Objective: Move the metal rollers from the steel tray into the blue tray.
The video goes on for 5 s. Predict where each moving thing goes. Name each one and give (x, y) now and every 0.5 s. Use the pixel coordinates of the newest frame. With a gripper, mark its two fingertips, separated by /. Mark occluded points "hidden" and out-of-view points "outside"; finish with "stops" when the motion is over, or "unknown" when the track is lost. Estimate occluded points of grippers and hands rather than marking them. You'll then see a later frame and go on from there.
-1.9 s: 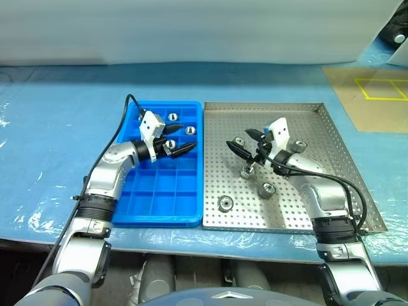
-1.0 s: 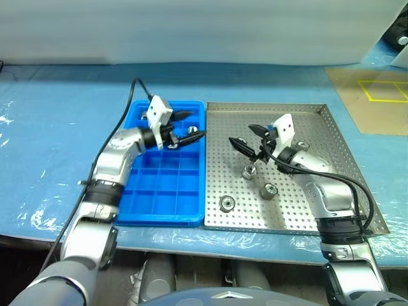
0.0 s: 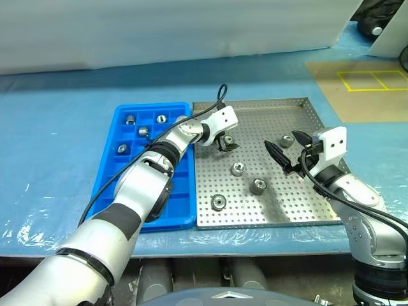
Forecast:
metal roller: (228, 141) (221, 140) (216, 138) (208, 127) (187, 132) (162, 145) (138, 157) (134, 169) (132, 176) (128, 183) (121, 186)
metal roller: (238, 169) (232, 168) (230, 167) (230, 167) (236, 169) (248, 173) (259, 177) (258, 176) (255, 174) (249, 172) (242, 170)
metal roller: (258, 186) (252, 185) (249, 182) (250, 183) (256, 186) (266, 192) (277, 199) (277, 197) (274, 194) (268, 191) (262, 188)
metal roller: (218, 202) (214, 202) (212, 201) (212, 202) (217, 202) (227, 204) (236, 206) (235, 205) (232, 205) (227, 203) (222, 203)
metal roller: (307, 170) (301, 166) (298, 163) hidden hidden hidden (342, 193) hidden hidden hidden hidden
metal roller: (286, 141) (279, 138) (274, 136) (275, 136) (286, 139) (302, 148) (319, 156) hidden hidden hidden hidden
left gripper: (235, 126)/(240, 146) (228, 131)/(231, 146) (222, 131)/(225, 143) (216, 121)/(218, 134) (196, 127)/(198, 139) (170, 138)/(174, 150) (144, 149)/(150, 162) (157, 142)/(163, 156) (182, 119)/(188, 137) (212, 115)/(218, 134) (222, 133)/(225, 153)
right gripper: (291, 131)/(265, 140) (296, 136)/(268, 144) (292, 132)/(264, 141) (272, 124)/(248, 136) (243, 116)/(223, 133) (215, 124)/(202, 143) (188, 132)/(181, 154) (200, 131)/(192, 152) (225, 124)/(212, 143) (254, 124)/(236, 139) (271, 132)/(249, 145)

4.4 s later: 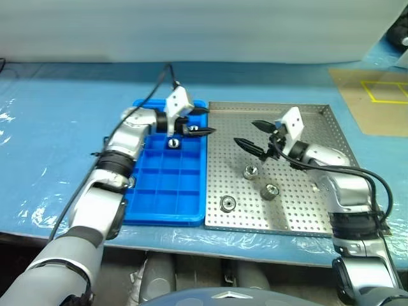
metal roller: (129, 182) (123, 185) (116, 188) (109, 192) (105, 195) hidden hidden (141, 172) (139, 173) (140, 173) (135, 176)
metal roller: (251, 172) (244, 171) (237, 169) (230, 168) (223, 163) (206, 144) (180, 142) (152, 147) (150, 152) (160, 155) (157, 158)
metal roller: (270, 192) (263, 189) (256, 186) (250, 183) (246, 182) (247, 183) (259, 188) (272, 194) (276, 196) (276, 196) (272, 194)
metal roller: (228, 203) (223, 203) (218, 202) (212, 201) (209, 201) (210, 202) (219, 203) (231, 205) (234, 205) (234, 205) (231, 204)
metal roller: hidden hidden hidden (297, 164) (293, 162) (294, 163) (311, 172) (330, 184) (336, 188) (336, 188) (330, 184)
metal roller: hidden hidden hidden (274, 136) (270, 135) (271, 135) hidden hidden (313, 153) (314, 154) (308, 151)
left gripper: (210, 111)/(216, 130) (220, 129)/(224, 149) (230, 148)/(232, 168) (238, 163)/(237, 183) (232, 160)/(232, 175) (217, 141)/(217, 154) (189, 137)/(191, 150) (159, 139)/(165, 152) (157, 144)/(163, 156) (164, 141)/(171, 155) (186, 136)/(194, 153)
right gripper: (251, 122)/(233, 138) (268, 130)/(246, 144) (284, 138)/(259, 150) (297, 146)/(270, 156) (294, 144)/(267, 155) (282, 139)/(257, 151) (248, 135)/(229, 151) (211, 131)/(199, 151) (200, 134)/(191, 155) (204, 136)/(195, 156) (219, 140)/(207, 159)

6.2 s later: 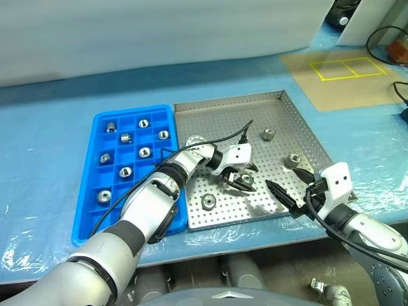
metal roller: (104, 196) (98, 202) (96, 205) (96, 205) (132, 180) (139, 174) (140, 173) hidden hidden hidden hidden
metal roller: (125, 172) (118, 177) (115, 179) hidden (153, 161) (160, 157) (161, 157) (160, 157) hidden hidden hidden
metal roller: (245, 181) (242, 178) (239, 176) (214, 140) (170, 145) (144, 185) (142, 192) (148, 202) (143, 203) stops
metal roller: (208, 201) (204, 201) (202, 201) (202, 201) (231, 205) (235, 205) (234, 205) (233, 204) (229, 203) stops
metal roller: (293, 161) (284, 156) (280, 154) (280, 156) hidden (338, 188) (337, 187) (337, 187) hidden (328, 180) (329, 181)
metal roller: (268, 135) (259, 131) (256, 131) (257, 131) hidden (316, 154) (315, 153) (312, 152) (305, 149) stops
left gripper: (259, 171)/(256, 191) (256, 175)/(255, 193) (253, 173)/(253, 188) (233, 136)/(232, 151) (187, 138)/(187, 155) (164, 178)/(164, 195) (162, 180)/(164, 198) (175, 168)/(176, 192) (200, 170)/(198, 194) (200, 174)/(198, 198) (196, 174)/(195, 199)
right gripper: (292, 168)/(265, 180) (294, 166)/(267, 178) (290, 162)/(264, 174) (270, 147)/(248, 161) (215, 137)/(206, 160) (201, 148)/(197, 173) (195, 155)/(194, 180) (205, 157)/(201, 182) (235, 175)/(229, 200) (232, 187)/(226, 212) (229, 187)/(226, 203)

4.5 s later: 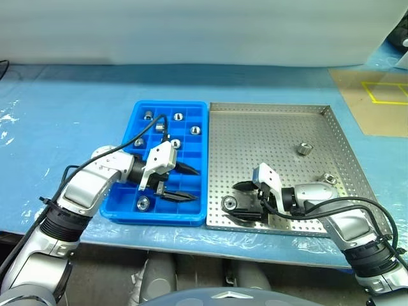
metal roller: hidden hidden hidden hidden (133, 177) (135, 175) (142, 172) (144, 170) (145, 170) hidden hidden
metal roller: hidden hidden hidden hidden (154, 159) (157, 157) (163, 155) (165, 154) (166, 154) hidden hidden
metal roller: (143, 203) (143, 203) (143, 203) (143, 203) (143, 203) (145, 202) (150, 199) (152, 197) (151, 198) (139, 205) (131, 210)
metal roller: (229, 203) (229, 202) (229, 202) (229, 201) (225, 178) (194, 162) (175, 158) (179, 171) (180, 176) (167, 182) (159, 187)
metal roller: (328, 180) (329, 181) (328, 180) (328, 180) hidden hidden (337, 189) (340, 191) (337, 190) (319, 179) (307, 171)
metal roller: (305, 149) (305, 149) (305, 149) (305, 149) (305, 149) (308, 151) (316, 155) (320, 156) (316, 155) (298, 147) (286, 141)
left gripper: (200, 174)/(198, 198) (196, 174)/(195, 199) (194, 177)/(193, 202) (192, 177)/(192, 201) (186, 157)/(186, 180) (155, 148)/(160, 170) (133, 146)/(143, 167) (138, 146)/(148, 167) (159, 143)/(165, 165) (197, 147)/(199, 168) (219, 150)/(219, 171)
right gripper: (232, 187)/(226, 212) (229, 187)/(226, 203) (228, 190)/(225, 205) (227, 193)/(226, 204) (225, 170)/(222, 182) (194, 155)/(191, 166) (175, 150)/(172, 161) (178, 160)/(177, 172) (199, 151)/(196, 164) (272, 149)/(260, 157) (315, 156)/(298, 161)

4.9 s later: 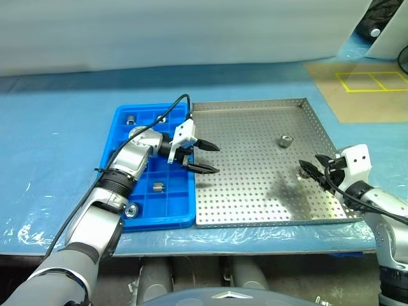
metal roller: hidden hidden hidden hidden (121, 183) (129, 178) (139, 173) (140, 172) (131, 177) (124, 181) (124, 180)
metal roller: hidden hidden (143, 162) (142, 162) (142, 163) (151, 159) (160, 156) (162, 155) (152, 159) (144, 161) (145, 161)
metal roller: (131, 210) (133, 209) (135, 208) (135, 208) (134, 209) (140, 206) (149, 201) (149, 200) (141, 205) (136, 208) (136, 207)
metal roller: (158, 187) (160, 186) (163, 186) (162, 186) (161, 186) (168, 185) (177, 182) (177, 182) (169, 184) (163, 185) (164, 185)
metal roller: (307, 171) (310, 172) (314, 173) (309, 169) (288, 154) (226, 140) (202, 156) (199, 161) (191, 160) (186, 160) (186, 160)
metal roller: (286, 141) (288, 142) (291, 143) (290, 143) (289, 142) (305, 149) (313, 154) (315, 154) hidden (297, 143) (298, 143)
left gripper: (221, 150)/(220, 171) (214, 151)/(214, 172) (208, 152)/(209, 174) (206, 151)/(207, 172) (203, 145)/(204, 166) (171, 137)/(175, 158) (153, 145)/(160, 166) (161, 140)/(168, 161) (189, 138)/(192, 158) (199, 140)/(201, 161) (194, 143)/(196, 164)
right gripper: (315, 156)/(299, 160) (314, 159)/(296, 163) (313, 162)/(293, 165) (304, 161)/(288, 164) (280, 145)/(269, 151) (216, 132)/(209, 142) (189, 145)/(186, 160) (200, 135)/(195, 151) (262, 137)/(248, 146) (301, 133)/(282, 138) (302, 139)/(289, 144)

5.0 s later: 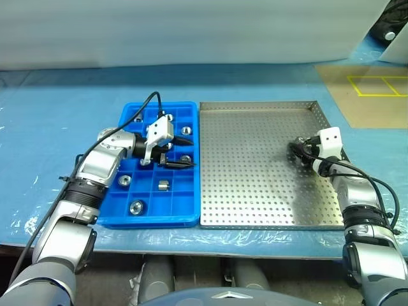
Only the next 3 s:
metal roller: (124, 180) (124, 180) (130, 177) (136, 175) (147, 170) (150, 168) hidden
metal roller: (145, 161) (145, 161) (151, 159) (157, 157) (168, 154) (171, 153) (165, 155)
metal roller: (136, 207) (136, 207) (141, 205) (145, 202) (155, 197) stops
metal roller: (164, 185) (164, 185) (169, 184) (173, 183) (183, 180) (186, 180) (180, 181)
metal roller: (186, 160) (186, 160) (191, 159) (197, 159) (208, 159) (211, 159) (204, 159)
metal roller: (298, 143) (296, 142) (259, 155) (221, 168) (203, 186) (200, 198) (195, 199)
left gripper: (194, 143)/(196, 164) (192, 144)/(194, 165) (181, 154)/(184, 177) (170, 165)/(174, 189) (161, 178)/(168, 203) (165, 173)/(172, 198) (183, 151)/(188, 173)
right gripper: (302, 139)/(289, 144) (298, 139)/(286, 143) (260, 150)/(252, 161) (222, 162)/(218, 178) (201, 179)/(200, 199) (195, 181)/(199, 201) (218, 146)/(216, 162)

